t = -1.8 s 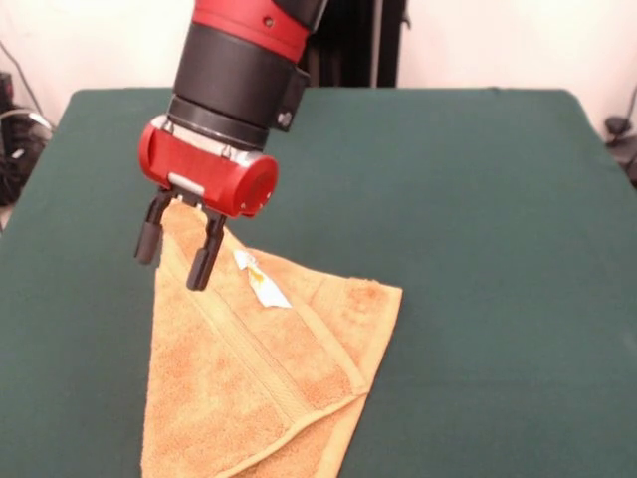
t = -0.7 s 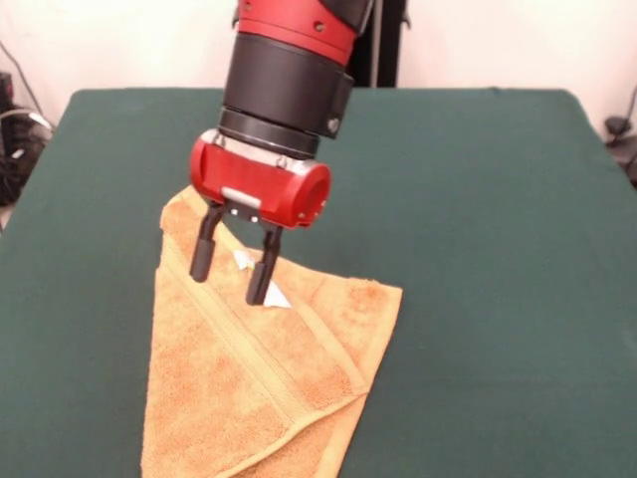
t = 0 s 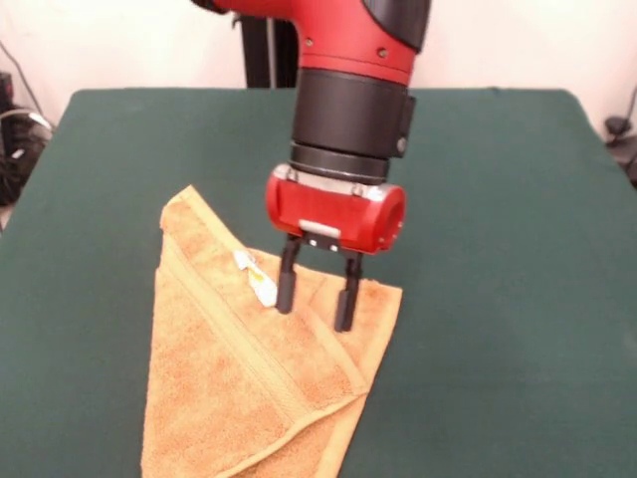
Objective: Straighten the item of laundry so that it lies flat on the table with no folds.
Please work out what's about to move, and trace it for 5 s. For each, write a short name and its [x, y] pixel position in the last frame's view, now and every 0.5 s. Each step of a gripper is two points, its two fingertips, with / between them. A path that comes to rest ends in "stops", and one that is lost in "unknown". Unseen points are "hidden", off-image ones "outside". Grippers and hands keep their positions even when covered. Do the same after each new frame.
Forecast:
orange towel: [255, 358] [255, 358] [255, 358] [255, 357] [249, 357] [243, 361] [245, 360] [247, 356] [251, 351] [257, 347] [263, 345]
gripper: [336, 328]/[293, 313] [392, 351]/[350, 338] [404, 358]/[365, 344] [400, 325]/[364, 310] [374, 336]/[339, 322] [358, 345]/[325, 330] [355, 330]/[333, 321] [342, 312]/[342, 312] [347, 296]/[347, 296] [353, 279]/[353, 279] [370, 268]/[370, 268]

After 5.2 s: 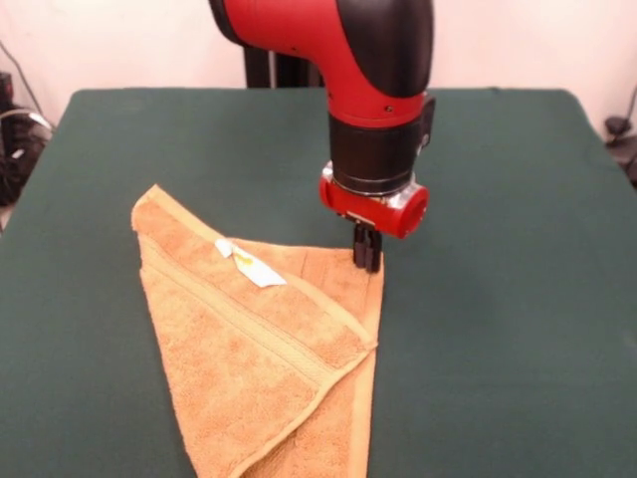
gripper: [370, 268]/[370, 268] [374, 267]/[374, 267] [388, 259]/[388, 259] [421, 247]/[421, 247] [415, 249]/[415, 249] [417, 244]/[383, 230] [370, 245]/[337, 228] [280, 269]/[248, 250] [216, 317]/[186, 296] stops

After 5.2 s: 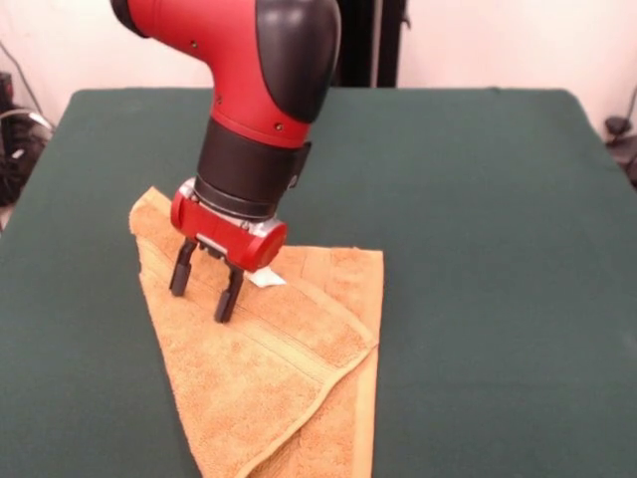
orange towel: [267, 344] [267, 344] [267, 344] [267, 344] [267, 344] [267, 344] [267, 344] [266, 344] [265, 345] [263, 346] [241, 351]
gripper: [216, 318]/[184, 298] [234, 292]/[200, 272] [257, 243]/[220, 223] [265, 239]/[230, 220] [273, 247]/[238, 228] [287, 262]/[254, 244] [298, 272]/[267, 255] [297, 275]/[266, 258] [294, 278]/[263, 261] [291, 280]/[257, 264] [262, 287]/[228, 271]

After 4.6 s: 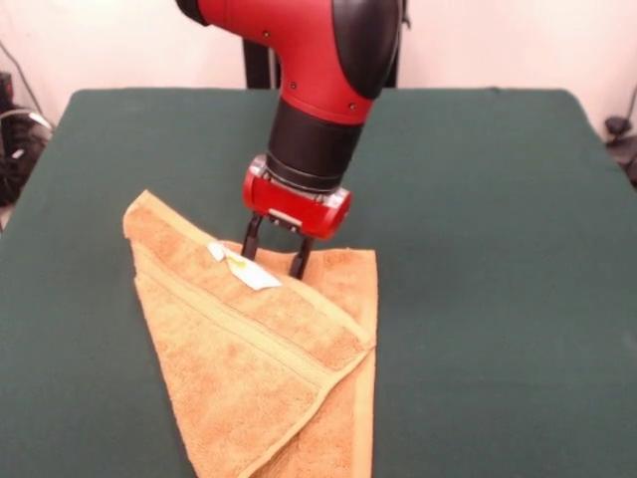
orange towel: [262, 347] [236, 353] [228, 354] stops
gripper: [288, 281]/[254, 266] [241, 287]/[208, 271] [186, 279]/[154, 262] [157, 295]/[120, 279] [136, 346]/[93, 331] [166, 384]/[124, 371] [206, 336]/[165, 318] [207, 273]/[162, 252] [199, 283]/[163, 261] [227, 280]/[197, 256] [270, 260]/[241, 237]

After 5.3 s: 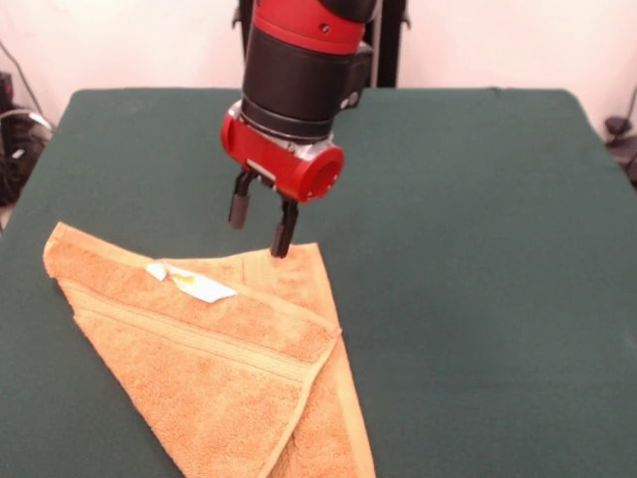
gripper: [271, 252]/[242, 230] [269, 245]/[236, 224] [292, 253]/[255, 234] [312, 270]/[275, 254] [335, 275]/[298, 262] [347, 270]/[309, 256] [350, 260]/[312, 246] [299, 258]/[264, 241] [282, 265]/[249, 249] [283, 260]/[250, 244] [281, 236]/[248, 220]

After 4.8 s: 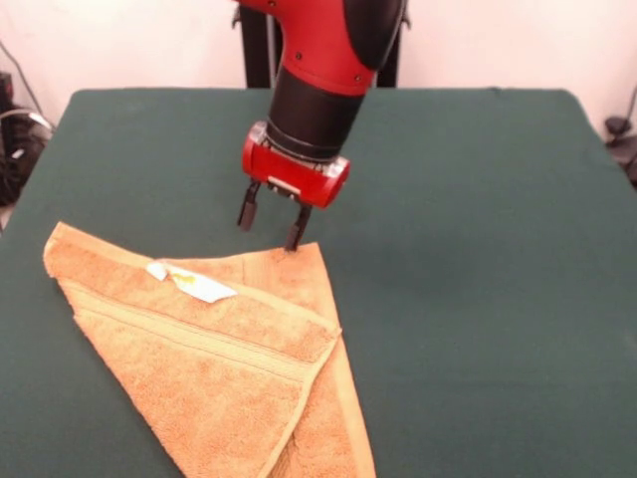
gripper: [286, 249]/[253, 232] [251, 220]/[217, 203] [243, 231]/[208, 213] [303, 254]/[266, 240] [329, 270]/[290, 256] [334, 297]/[297, 283] [332, 303]/[295, 289] [325, 299]/[289, 284] [288, 278]/[253, 262] [313, 273]/[279, 259] [302, 265]/[302, 265]

